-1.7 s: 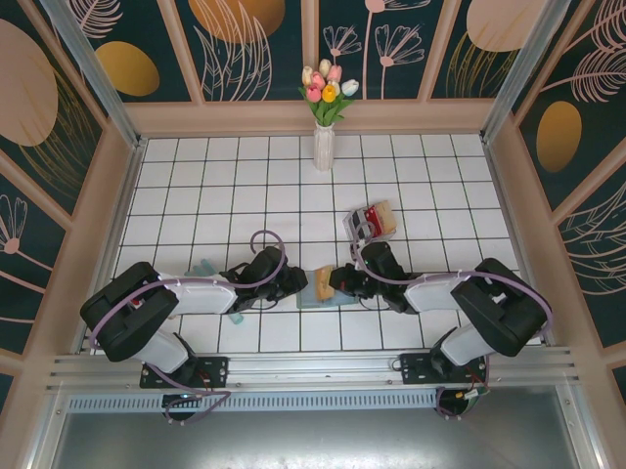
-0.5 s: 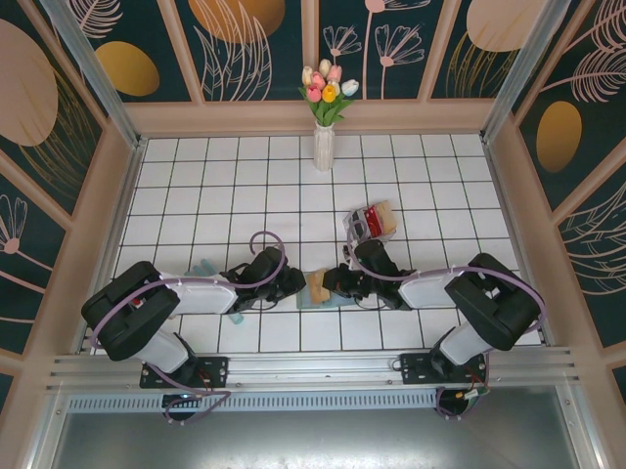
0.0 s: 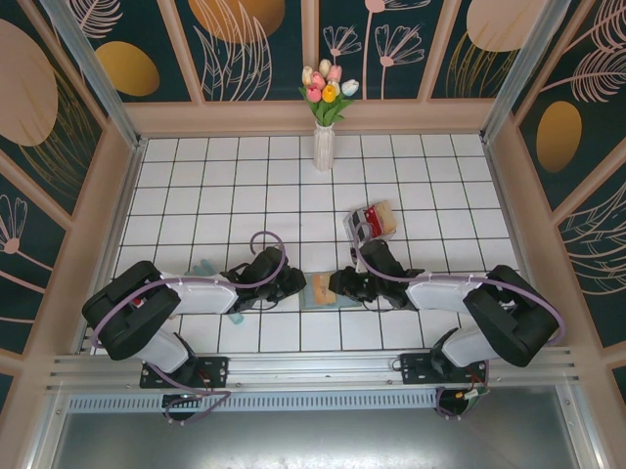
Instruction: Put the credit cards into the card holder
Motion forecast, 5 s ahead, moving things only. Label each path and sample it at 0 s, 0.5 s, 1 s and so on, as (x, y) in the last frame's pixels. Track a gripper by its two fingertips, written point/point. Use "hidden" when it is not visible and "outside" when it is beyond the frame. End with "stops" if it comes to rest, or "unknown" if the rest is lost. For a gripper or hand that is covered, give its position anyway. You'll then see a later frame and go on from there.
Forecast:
black credit card: (358, 226) (358, 226) (358, 226) (358, 226) (358, 226) (358, 226) (358, 226) (358, 226) (363, 225) (366, 211) (356, 216)
robot's left gripper: (297, 284)/(304, 281) (298, 284)/(304, 281) (294, 284)/(303, 280) (309, 248)/(322, 243) (325, 230)/(337, 223) (323, 231)/(335, 224) (321, 235)/(332, 227) (321, 235)/(332, 227) (321, 235)/(332, 227) (319, 229)/(331, 221) (334, 212)/(340, 205)
robot's right gripper: (329, 285)/(336, 288) (326, 288)/(328, 288) (326, 272)/(334, 274) (374, 216)/(389, 217) (360, 219)/(373, 217) (356, 223)/(369, 220) (359, 221)/(371, 217) (362, 219)/(369, 217) (365, 214)/(367, 214) (364, 203)/(365, 203) (358, 201)/(358, 201)

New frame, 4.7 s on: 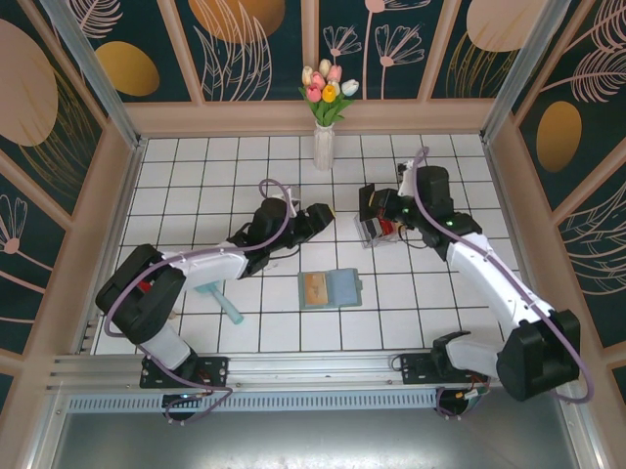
black credit card: (367, 202) (348, 225) (330, 248) (318, 270) (319, 282) (319, 282) (319, 282) (323, 280) (328, 283) (330, 286) (333, 288)
robot's left gripper: (322, 221)/(333, 212) (338, 208)/(341, 204) (334, 216)/(334, 216) (312, 274)/(313, 273) (315, 278)/(315, 278) (313, 277)/(314, 277) (311, 278)/(312, 277) (316, 276)/(316, 276) (320, 279)/(321, 279) (326, 281)/(326, 280) (322, 287)/(323, 286)
robot's right gripper: (372, 199)/(372, 199) (355, 204)/(355, 204) (356, 212)/(362, 216) (355, 270)/(365, 273) (353, 275)/(366, 279) (344, 279)/(363, 279) (355, 275)/(360, 275) (360, 277)/(369, 278) stops

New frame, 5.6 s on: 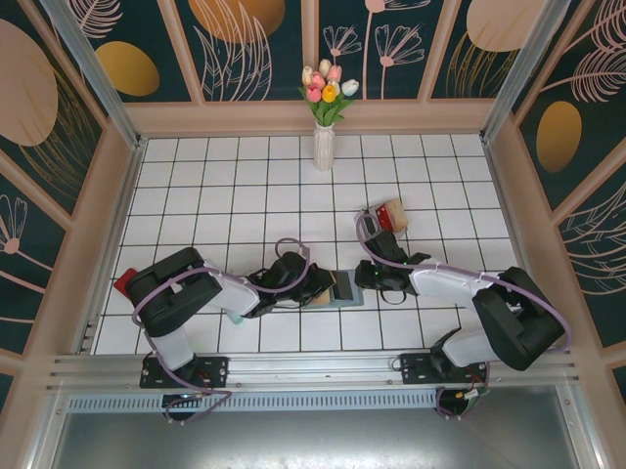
gold credit card: (318, 290) (317, 289) (312, 287) (310, 285) (307, 283) (307, 283) (307, 283) (309, 283) (309, 283) (309, 283) hidden
robot's left gripper: (333, 282)/(334, 280) (333, 283)/(339, 278) (333, 279)/(340, 274) (332, 278)/(342, 275) (320, 276)/(332, 273) (321, 275)/(334, 272) (321, 275)/(334, 272) (327, 276)/(339, 272) (318, 278)/(332, 273) (319, 288)/(332, 284) (326, 290)/(336, 288)

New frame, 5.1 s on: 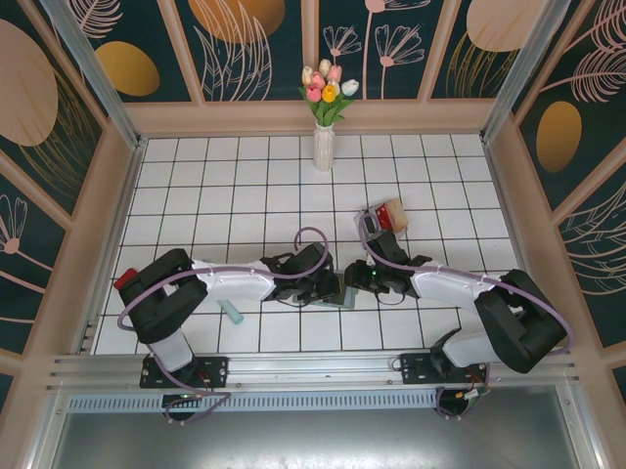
blue-green card holder: (325, 287) (325, 287) (325, 287) (327, 289) (330, 290) (332, 292) (334, 293) stops
gold credit card: hidden (312, 285) (312, 285) (316, 287) (320, 288) (321, 290) (322, 292) stops
black credit card: (335, 288) (335, 288) (335, 288) (338, 289) (341, 290) (342, 291) (343, 293) (343, 293) (345, 293) stops
robot's left gripper: (328, 291)/(336, 289) (324, 287)/(335, 284) (323, 284)/(337, 281) (326, 284)/(339, 282) (331, 286)/(338, 285) (333, 290)/(339, 288) (334, 287)/(341, 286) (325, 280)/(337, 276) (297, 288)/(311, 283) (303, 288)/(314, 285) (304, 287)/(316, 284)
robot's right gripper: (347, 278)/(357, 281) (348, 276)/(357, 279) (349, 277)/(358, 279) (349, 278)/(358, 280) (350, 279)/(357, 281) (349, 279)/(357, 281) (351, 279)/(359, 281) (353, 275)/(363, 277) (334, 289)/(335, 289) (338, 291)/(339, 291) (343, 283)/(346, 283)

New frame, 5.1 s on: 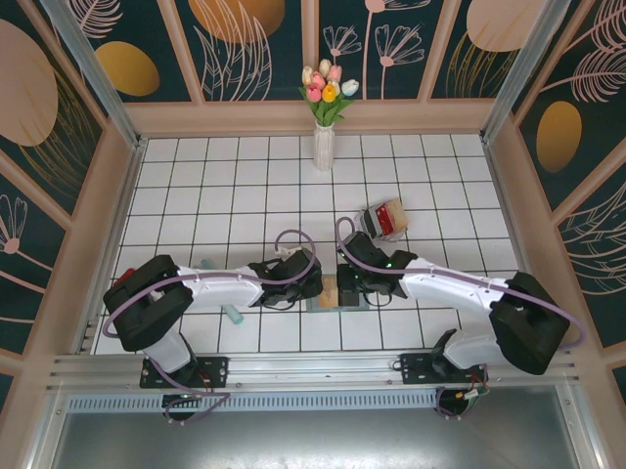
robot's right gripper: (342, 280)/(346, 280) (338, 288)/(339, 288) (329, 290)/(329, 290) (331, 283)/(333, 283) (339, 292)/(340, 292) (345, 288)/(347, 288) (357, 273)/(368, 274) (360, 285)/(369, 287) stops

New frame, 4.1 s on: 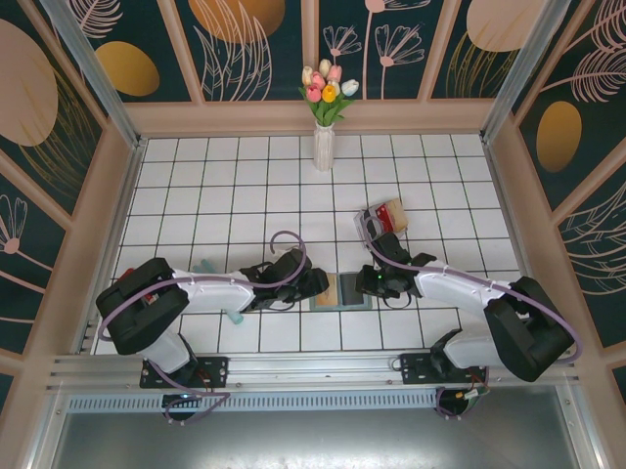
blue-green card holder: (340, 292) (341, 291) (342, 290) (343, 289) (342, 290) (338, 289) (328, 289) (314, 290) (304, 291) (300, 290) (296, 289)
gold credit card: (327, 290) (328, 290) (329, 289) (330, 288) (329, 289) (325, 288) (316, 287) (304, 286) (295, 285) (293, 284) (288, 282)
black credit card: (351, 289) (352, 289) (353, 289) (353, 288) (352, 289) (348, 288) (339, 287) (325, 290) (315, 292) (311, 292) (305, 292)
robot's left gripper: (307, 288)/(324, 282) (310, 287)/(323, 282) (314, 284)/(316, 283) (315, 282)/(316, 282) (314, 282)/(315, 282) (310, 282)/(311, 282) (301, 283)/(302, 283) (291, 270)/(292, 270) (281, 272)/(282, 273) (282, 270)/(282, 270) (278, 268)/(278, 269)
robot's right gripper: (361, 286)/(369, 288) (360, 286)/(368, 288) (360, 286)/(368, 287) (363, 280)/(374, 282) (367, 282)/(377, 284) (369, 286)/(373, 287) (378, 287)/(384, 288) (349, 276)/(359, 274) (334, 295)/(345, 290) (324, 304)/(334, 297) (321, 302)/(326, 298)

